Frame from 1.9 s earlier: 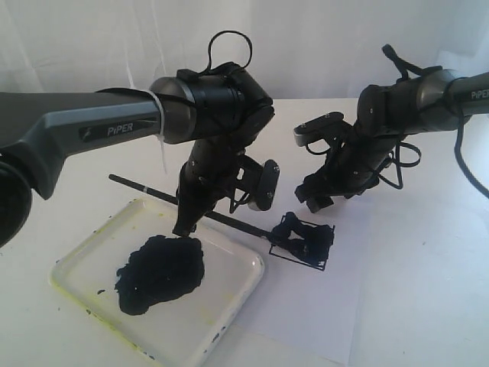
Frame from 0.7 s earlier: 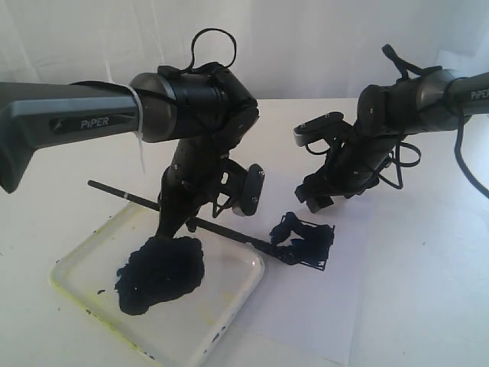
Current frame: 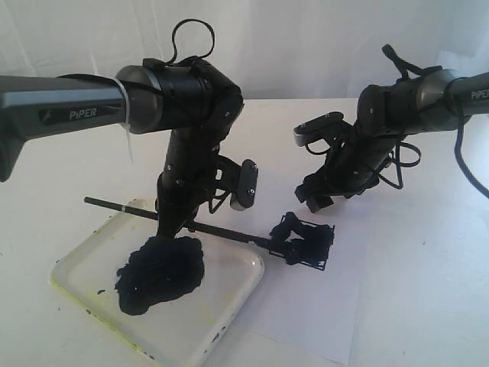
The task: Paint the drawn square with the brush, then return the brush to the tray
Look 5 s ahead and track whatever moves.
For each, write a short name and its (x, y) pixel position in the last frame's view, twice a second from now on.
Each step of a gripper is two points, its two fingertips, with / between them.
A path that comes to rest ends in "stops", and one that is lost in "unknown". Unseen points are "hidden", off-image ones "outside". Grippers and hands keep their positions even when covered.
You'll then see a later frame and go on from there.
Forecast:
black paintbrush: (190, 225) (182, 216) (183, 218) (191, 214) (199, 210) (200, 211) (200, 213) (201, 207) (211, 216) (212, 213) (203, 215)
robot's left gripper: (174, 217)/(171, 229) (164, 207)/(161, 219) (164, 209)/(161, 221) (178, 205)/(175, 217) (188, 201)/(186, 212) (186, 202)/(183, 213) (181, 209)/(179, 221) (184, 198)/(182, 209) (195, 208)/(193, 219) stops

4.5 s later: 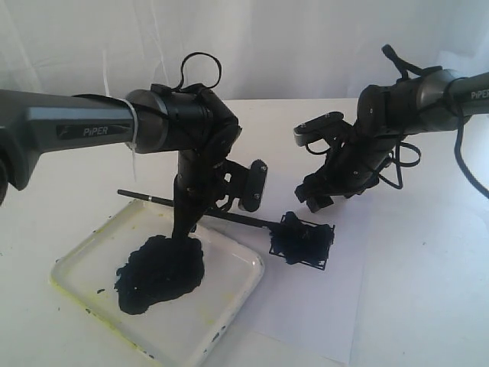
black paintbrush: (212, 213) (203, 215) (193, 217) (158, 228) (87, 251) (57, 258) (57, 258) (57, 263) stops
robot's left gripper: (196, 205)/(194, 216) (196, 205)/(193, 216) (182, 213)/(179, 225) (147, 197)/(142, 209) (47, 221)/(43, 234) (31, 245)/(26, 259) (37, 241)/(31, 257) (49, 229)/(45, 259) (55, 204)/(57, 206) (21, 231)/(25, 231) outside
robot's right gripper: (338, 189)/(372, 179) (338, 189)/(372, 179) (337, 181)/(371, 171) (337, 181)/(371, 171) (336, 181)/(372, 170) (333, 182)/(375, 169) (333, 172)/(376, 159) (336, 160)/(380, 147) (373, 171)/(375, 171) (437, 191)/(437, 191) (467, 185)/(467, 185)

